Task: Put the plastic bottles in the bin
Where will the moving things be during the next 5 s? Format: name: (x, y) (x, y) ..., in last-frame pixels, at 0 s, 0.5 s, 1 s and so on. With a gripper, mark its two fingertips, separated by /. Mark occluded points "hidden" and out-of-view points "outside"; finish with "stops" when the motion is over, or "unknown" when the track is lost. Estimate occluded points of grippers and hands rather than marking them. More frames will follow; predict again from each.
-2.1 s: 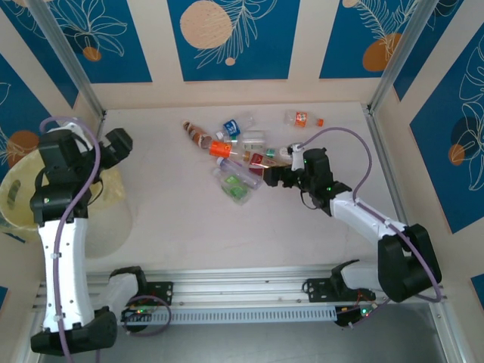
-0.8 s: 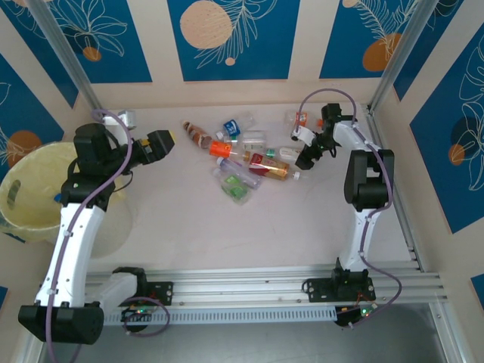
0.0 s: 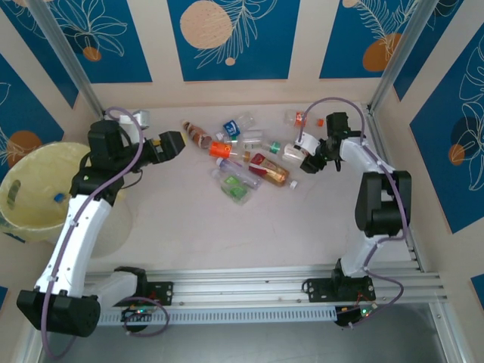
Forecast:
clear bottle with green neck band: (288, 152) (242, 147) (228, 158) (222, 162) (200, 155) (173, 146) (126, 145) (59, 150) (70, 168) (77, 189) (67, 180)
robot's left gripper: (166, 143)/(185, 138) (195, 143)/(212, 137) (204, 137)/(219, 132) (211, 136)/(218, 133) (198, 137)/(207, 135) (165, 117)/(175, 116) (92, 115)/(108, 111) (15, 119)/(32, 110) (38, 157)/(49, 147) (41, 173)/(64, 147) (61, 154)/(86, 131)
robot's right gripper: (302, 165)/(307, 155) (254, 163)/(260, 153) (234, 175)/(238, 167) (228, 180)/(234, 168) (253, 159)/(272, 141) (277, 142)/(303, 137) (276, 145)/(301, 141) (277, 145)/(301, 142) (278, 145)/(303, 142) (279, 145)/(304, 142) (275, 148)/(300, 145)

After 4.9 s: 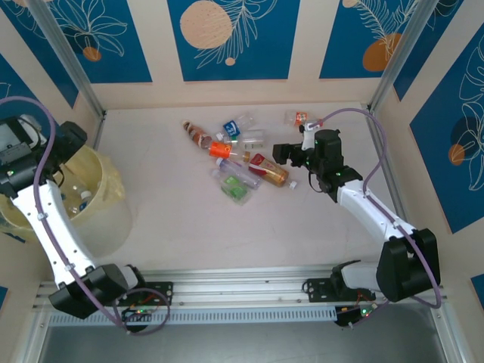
bottle with red and gold label: (271, 171) (271, 171) (271, 171) (271, 171) (271, 171) (267, 165) (257, 159) (248, 157) (246, 158) (243, 158) (208, 143)
robot's left gripper: (54, 158)/(78, 134) (88, 139)/(115, 121) (138, 126)/(164, 117) (184, 127)/(208, 123) (200, 130)/(222, 127) (206, 136)/(227, 131) (229, 151)/(246, 145) (235, 149)/(250, 142) (238, 147)/(249, 142) (237, 146)/(248, 142) (201, 129)/(217, 128)
robot's right gripper: (277, 146)/(302, 143) (270, 156)/(292, 149) (275, 180)/(293, 168) (273, 187)/(288, 172) (277, 186)/(286, 176) (278, 179)/(289, 169) (255, 175)/(266, 166) (244, 175)/(254, 166) (243, 176)/(253, 167) (245, 178)/(260, 161) (276, 152)/(299, 142)

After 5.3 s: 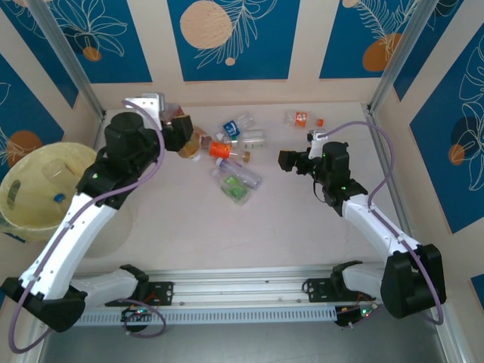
bottle with red and gold label: (182, 132) hidden (67, 171) (74, 176) (85, 185) (88, 181) (88, 181) hidden (88, 182) stops
robot's left gripper: (166, 116)/(187, 117) (87, 117)/(115, 114) (33, 149)/(61, 138) (59, 177)/(75, 161) (60, 183)/(82, 159) (70, 163)/(88, 139) (105, 136)/(126, 123) (185, 131)/(210, 129) (210, 170)/(236, 163) (217, 188)/(242, 179) (214, 195)/(235, 188)
robot's right gripper: (283, 151)/(307, 149) (283, 148)/(307, 147) (280, 143)/(304, 143) (280, 145)/(303, 145) (277, 144)/(301, 144) (277, 145)/(300, 145) (281, 139)/(305, 136) (279, 136)/(299, 132) (285, 148)/(308, 147) (290, 147)/(314, 147) (291, 148)/(315, 149)

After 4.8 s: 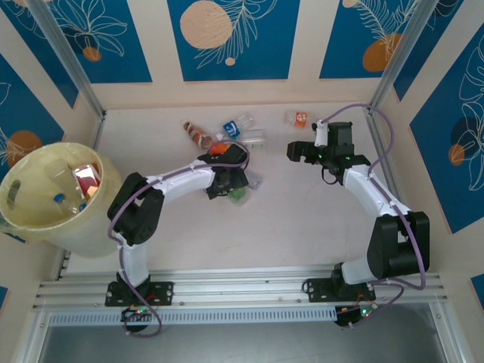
bottle with green label: (232, 188) (225, 190) (222, 191) (216, 180) (201, 156) (147, 149) (71, 155) (17, 180) (32, 203) hidden hidden
robot's left gripper: (218, 192)/(239, 183) (209, 196)/(229, 191) (212, 192)/(228, 190) (213, 187)/(223, 187) (199, 161)/(210, 161) (168, 127)/(181, 128) (80, 130)/(96, 126) (20, 188)/(31, 177) (11, 217)/(39, 191) (20, 208)/(49, 181) (47, 178)/(74, 151)
robot's right gripper: (291, 148)/(315, 149) (291, 148)/(315, 149) (291, 148)/(315, 149) (292, 145)/(316, 145) (289, 144)/(312, 142) (289, 141)/(312, 139) (285, 143)/(307, 141) (280, 138)/(302, 137) (276, 135)/(297, 132) (272, 139)/(294, 135) (268, 146)/(289, 140)

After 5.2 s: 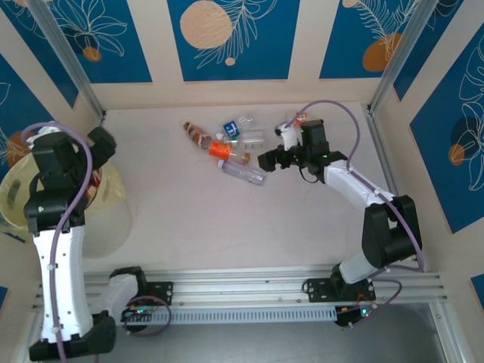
clear purple-tinted bottle: (243, 172) (243, 172) (242, 172) (240, 167) (233, 151) (224, 138) (213, 141) (210, 143) (136, 135) hidden hidden
robot's left gripper: (74, 158)/(101, 135) (127, 135)/(151, 121) (144, 132)/(165, 122) (170, 131)/(189, 124) (193, 138)/(212, 136) (216, 142)/(229, 140) (216, 136)/(227, 137) (219, 134)/(225, 134) (146, 105)/(161, 105) (44, 145)/(63, 137) (64, 195)/(77, 182)
robot's right gripper: (259, 158)/(278, 148) (250, 184)/(263, 167) (253, 188)/(261, 174) (256, 188)/(261, 179) (248, 173)/(255, 165) (225, 163)/(231, 156) (218, 167)/(222, 160) (219, 172)/(227, 159) (254, 154)/(272, 139) (251, 152)/(270, 141) (249, 150)/(267, 140)

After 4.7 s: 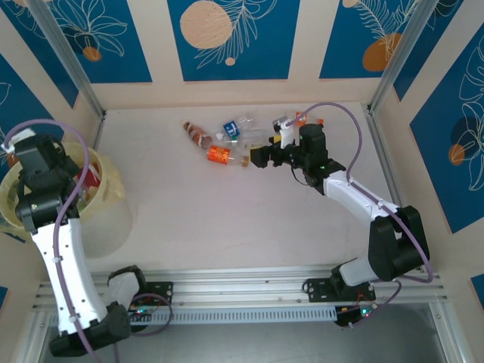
orange-label bottle with gold cap: (227, 157) (227, 157) (227, 157) (227, 157) (227, 157) (227, 157) (227, 157) (227, 157) (220, 157) (198, 155) (121, 147)
robot's left gripper: (39, 168)/(55, 158) (62, 199)/(84, 178) (58, 177)/(83, 153) (75, 183)/(95, 160) (103, 130)/(132, 116) (193, 132)/(220, 123) (207, 152)/(226, 135) (211, 161)/(225, 146) (213, 164)/(223, 154) (202, 137)/(216, 132) (95, 113)/(112, 104)
robot's right gripper: (250, 150)/(269, 139) (248, 148)/(267, 139) (243, 149)/(261, 141) (241, 151)/(260, 142) (245, 146)/(264, 137) (269, 147)/(291, 143) (282, 154)/(306, 151) (286, 158)/(310, 155) (289, 161)/(314, 158) (285, 161)/(309, 158) (278, 157)/(301, 155)

